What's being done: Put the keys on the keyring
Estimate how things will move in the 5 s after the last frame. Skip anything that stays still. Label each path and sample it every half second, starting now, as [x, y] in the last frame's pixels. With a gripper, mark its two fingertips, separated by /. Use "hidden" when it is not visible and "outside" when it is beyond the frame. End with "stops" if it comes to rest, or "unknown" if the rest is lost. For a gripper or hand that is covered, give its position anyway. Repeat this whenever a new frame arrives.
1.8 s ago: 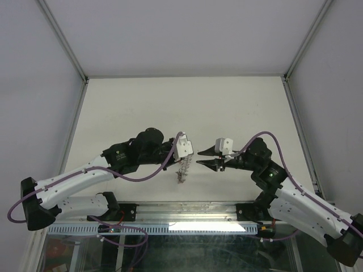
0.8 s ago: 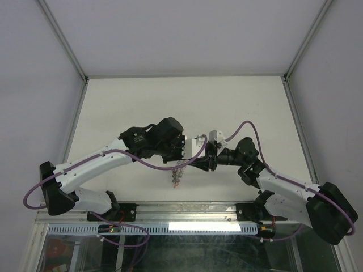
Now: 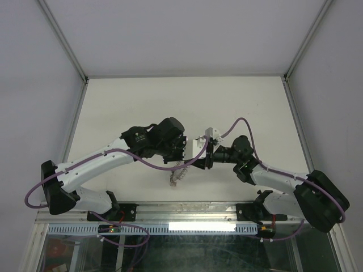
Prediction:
metal keyring disc: [181, 170] [182, 169] [184, 169] [185, 170] [187, 171] [188, 170] [188, 170] [190, 171] [194, 172] stops
key with red tag: hidden hidden [174, 162] [176, 163] [182, 163] [183, 163] [184, 163] [185, 165] [186, 166] stops
second key with red tag: [174, 185] [178, 184] [185, 185] [186, 186] [188, 188] [190, 187] [189, 186] [192, 187] [199, 187] [199, 188] [195, 189]
key with black tag: [172, 180] [175, 180] [181, 180] [183, 181] [185, 181] [186, 180] [186, 181] [188, 182] [193, 183] [194, 183] [190, 183]
robot's left gripper: [182, 156]/[182, 157] [183, 156]/[182, 157] [183, 157]/[183, 158] [183, 156]/[183, 158] [182, 153]/[182, 158] [182, 158]/[183, 165] [184, 157]/[185, 164] [184, 160]/[185, 161] [186, 162]/[186, 163] stops

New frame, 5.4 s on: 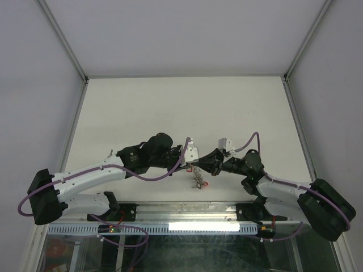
second key with red tag: [204, 184] [190, 188] [192, 186] [193, 189] [201, 192] [191, 194] [192, 191] [195, 194] [194, 194] [197, 193] [207, 188]
key with black tag: [198, 185] [190, 181] [187, 180] [189, 183] [195, 188] [187, 187] [188, 184] [193, 188] [190, 188] [192, 187] [198, 184]
robot's left gripper: [190, 167]/[190, 168] [188, 165]/[188, 169] [189, 158]/[190, 163] [191, 158]/[192, 163] [193, 164]/[193, 167] [186, 150]/[188, 153] [186, 156]/[187, 158] [191, 166]/[192, 169] [193, 164]/[194, 171] [194, 163]/[194, 169] [194, 164]/[194, 165]

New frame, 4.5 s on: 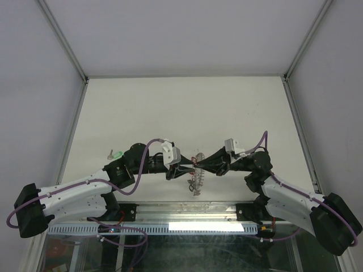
metal keyring disc: [198, 172] [200, 169] [192, 175] [188, 180] [187, 180] [187, 180] [187, 180] [187, 180] [187, 180] [198, 169] [206, 157]
key with red tag: [192, 172] [191, 169] hidden [176, 159] [175, 159] [175, 159] hidden [175, 159] [175, 159] [180, 156] [184, 152]
second key with red tag: [197, 193] [206, 189] [183, 189] [182, 185] [183, 184] [183, 184] [183, 184] [183, 184] [183, 184] [189, 180] [197, 173]
key with black tag: [191, 187] [198, 185] [182, 183] [171, 176] [169, 175] [169, 175] [169, 175] [169, 175] [169, 175] [176, 171] [183, 166]
robot's left gripper: [194, 163]/[194, 169] [194, 164]/[194, 165] [191, 160]/[191, 161] [187, 157]/[187, 157] [175, 142]/[175, 142] [152, 134]/[160, 135] [141, 133]/[150, 133] [136, 134]/[150, 133] [135, 134]/[151, 131] [133, 133]/[149, 130] [135, 135]/[151, 133]
robot's right gripper: [194, 164]/[194, 164] [194, 163]/[194, 163] [195, 165]/[195, 160] [197, 152]/[199, 147] [196, 158]/[202, 154] [185, 149]/[192, 146] [172, 163]/[180, 157] [182, 167]/[190, 162] [184, 181]/[190, 179] [196, 165]/[202, 163] [194, 151]/[201, 148]

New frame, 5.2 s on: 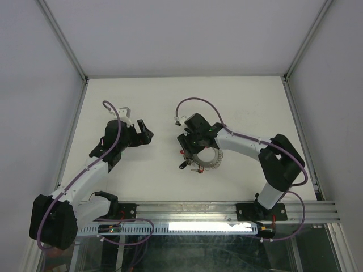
metal keyring disc: [206, 155] [207, 154] [208, 155] [208, 155] [208, 155] [208, 155] [206, 155] [200, 153] [194, 149] [189, 147] [186, 146]
key with red tag: [183, 151] [185, 150] [183, 151] [183, 150] [184, 150] [184, 149] [181, 145] [179, 139] [180, 131] [179, 127] [179, 126]
second key with red tag: [199, 170] [199, 170] [200, 170] [200, 170] [200, 170] [200, 170] [201, 171] [200, 171] [192, 165] [183, 162] [178, 161]
robot's left gripper: [136, 136]/[152, 133] [133, 132]/[149, 130] [133, 135]/[149, 132] [133, 135]/[149, 133] [134, 135]/[150, 133] [134, 135]/[150, 133] [135, 136]/[150, 134] [140, 134]/[154, 134] [159, 138]/[170, 144] [168, 135]/[180, 144] [176, 136]/[186, 146]
robot's right gripper: [186, 155]/[193, 150] [180, 151]/[187, 142] [186, 154]/[193, 150] [186, 151]/[193, 148] [185, 148]/[189, 142] [188, 150]/[190, 145] [187, 147]/[187, 147] [182, 141]/[182, 141] [184, 133]/[184, 133] stops

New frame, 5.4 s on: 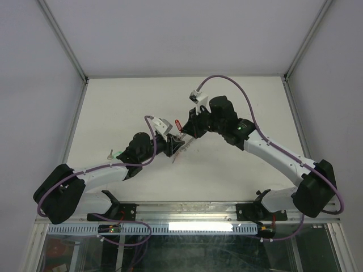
metal keyring disc: [184, 146] [184, 146] [184, 147] [186, 146] [189, 144] [191, 145] [189, 152] [189, 152] [186, 154] [186, 151] [186, 148]
key with red tag: [178, 125] [180, 125] [181, 126] [183, 125] [184, 124] [185, 125] [183, 132] [185, 136] [186, 136] [186, 135] [186, 133]
second key with red tag: [174, 160] [174, 162] [174, 163] [176, 163] [183, 164] [189, 166] [194, 174] [194, 171] [185, 173] [177, 166] [174, 163]
key with black tag: hidden hidden hidden hidden hidden [185, 158] [189, 168] [190, 167] [183, 168] [176, 161] [172, 157]
robot's left gripper: [182, 139]/[184, 141] [182, 140]/[184, 143] [182, 140]/[185, 143] [179, 136]/[187, 144] [181, 126]/[184, 131] [175, 118]/[184, 133] [184, 121]/[188, 131] [187, 130]/[188, 130] [188, 130]/[188, 130] [188, 130]/[188, 130] [187, 125]/[188, 126]
robot's right gripper: [182, 130]/[182, 130] [187, 130]/[187, 130] [186, 130]/[186, 130] [186, 129]/[186, 129] [188, 124]/[188, 124] [190, 130]/[190, 130] [189, 137]/[189, 137] [189, 137]/[189, 136] [195, 140]/[198, 131] [192, 147]/[193, 141] [195, 149]/[197, 144]

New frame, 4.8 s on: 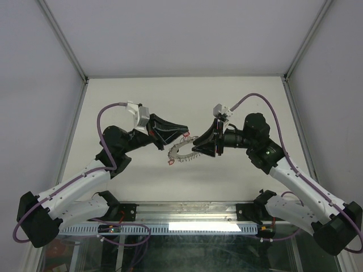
second key with red tag: [171, 162] [178, 167] [182, 168] [173, 163] [174, 159] [182, 167] [195, 168] [192, 167] [186, 167] [184, 167] [182, 167]
key with black tag: [171, 156] [175, 159] [178, 159] [171, 155] [172, 152] [179, 159] [192, 164] [188, 162] [183, 159] [180, 159] [179, 159]
robot's left gripper: [188, 127]/[188, 128] [187, 124]/[187, 124] [187, 123]/[187, 124] [187, 123]/[188, 124] [187, 123]/[188, 124] [188, 123]/[188, 124] [189, 124]/[189, 125] [186, 123]/[186, 124] [182, 123]/[182, 124] [190, 119]/[190, 120] [195, 122]/[195, 123]
robot's right gripper: [192, 148]/[193, 143] [195, 151]/[197, 142] [188, 147]/[190, 142] [187, 142]/[189, 137] [186, 141]/[188, 135] [187, 139]/[189, 133] [188, 136]/[188, 134] stops

